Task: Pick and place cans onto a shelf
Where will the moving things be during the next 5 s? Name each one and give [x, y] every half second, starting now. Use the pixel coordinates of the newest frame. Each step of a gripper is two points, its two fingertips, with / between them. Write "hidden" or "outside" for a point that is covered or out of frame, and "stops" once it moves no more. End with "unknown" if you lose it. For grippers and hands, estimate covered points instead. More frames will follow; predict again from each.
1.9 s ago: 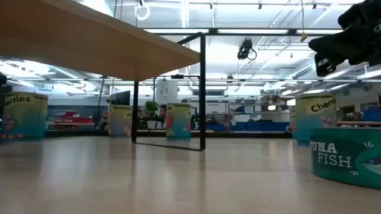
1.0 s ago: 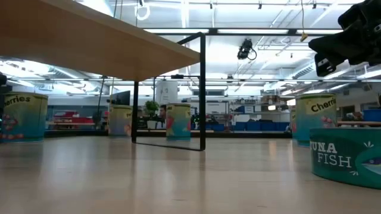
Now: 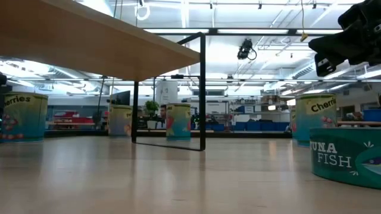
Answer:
green tuna fish can: [362, 158] [362, 158] [362, 158] [362, 158] [362, 158] [362, 158] [362, 158] [361, 158] [358, 158] [332, 126] [199, 4]
robot's right gripper: [310, 45]/[309, 47] [307, 40]/[305, 41] outside outside [269, 18]/[269, 18] [272, 31]/[272, 31] [378, 18]/[311, 53] outside/[309, 117] outside/[298, 137] outside/[316, 129] outside

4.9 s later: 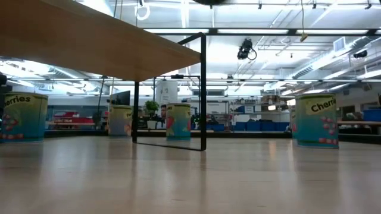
green tuna fish can: [210, 1] [155, 15] [150, 19] [144, 22] [141, 24] [143, 26] [148, 29] [152, 33] stops
robot's left gripper: [106, 49]/[103, 47] [106, 49]/[103, 47] [106, 49]/[103, 48] [106, 49]/[103, 47] [106, 49]/[103, 48] [106, 50]/[103, 48] [106, 50]/[103, 48] [106, 50]/[103, 48] [106, 50]/[103, 48] [106, 50]/[103, 47] [106, 48]/[101, 32]
robot's right gripper: outside [170, 10]/[149, 14] [169, 25]/[149, 30] outside/[145, 3] outside/[132, 12] [148, 26]/[145, 28] [160, 34]/[153, 32] [164, 32]/[157, 30] outside outside outside

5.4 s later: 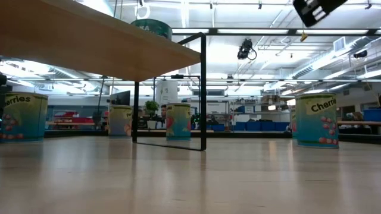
yellow mushroom can: hidden hidden hidden hidden hidden hidden [329, 100] [340, 140] [306, 155] [296, 158] [289, 158]
robot's left gripper: [105, 34]/[98, 17] [99, 15]/outside [100, 18]/outside [100, 18]/outside [100, 19]/outside [101, 20]/[88, 0] [99, 16]/outside outside outside outside outside
robot's right gripper: outside outside outside outside outside outside [352, 107]/[300, 116] outside/[325, 150] [339, 158]/[260, 130] outside/[318, 58] outside/[325, 137]

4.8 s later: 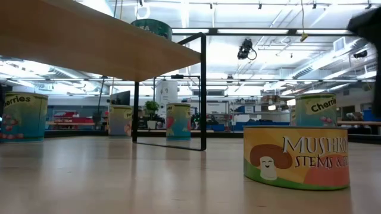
yellow mushroom can: [296, 158] [279, 159] [270, 157] [270, 157] [269, 141] [261, 146] [251, 157] [245, 163] stops
robot's left gripper: outside [265, 6]/outside [277, 39]/outside [275, 106]/[318, 90] [270, 127]/[313, 127] [271, 131]/[314, 136] [282, 132]/[335, 126] [296, 47]/outside [266, 109]/[306, 81] [279, 98]/[306, 77] [266, 100]/[306, 67]
robot's right gripper: outside/[371, 120] [327, 136]/[270, 120] outside/[366, 57] outside/[376, 25] outside/[371, 24] outside/[372, 24] outside/[372, 24] outside/[367, 25] outside/[366, 23] outside/[365, 23] outside/[365, 22]

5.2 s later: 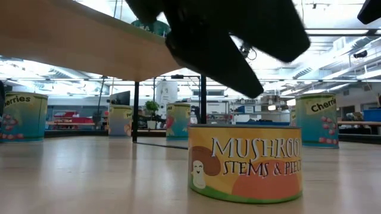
robot's left gripper: [259, 98]/[296, 65] [249, 119]/[283, 107] [237, 142]/[259, 154] [251, 134]/[277, 137] outside [121, 20]/[132, 16] [121, 52]/[135, 50] [126, 55]/[137, 56] [123, 55]/[135, 57] [127, 41]/[136, 39] outside
robot's right gripper: outside/[366, 21] outside/[365, 21] outside/[365, 19] outside/[365, 18] outside/[365, 16] outside/[367, 14] outside/[352, 20] outside/[351, 21] outside/[358, 23] outside/[336, 27] [337, 14]/[321, 25]

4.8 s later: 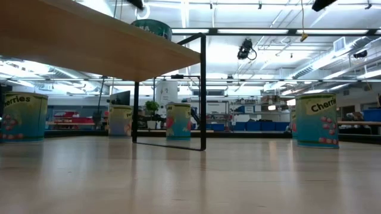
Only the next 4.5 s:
blue and yellow cherries can: [317, 121] [317, 121] [317, 121] [318, 119] [315, 90] [292, 62] [245, 89] [227, 99] [227, 99] [208, 100]
robot's left gripper: [145, 13]/outside outside outside outside outside outside outside outside [203, 15]/outside [207, 19]/outside
robot's right gripper: outside/[317, 11] [319, 62]/[317, 64] [295, 90]/[304, 96] [307, 105]/[314, 107] [306, 56]/[293, 72] outside/[246, 43] outside/[195, 30] outside/[288, 45] [293, 23]/[248, 68] outside/[238, 40]

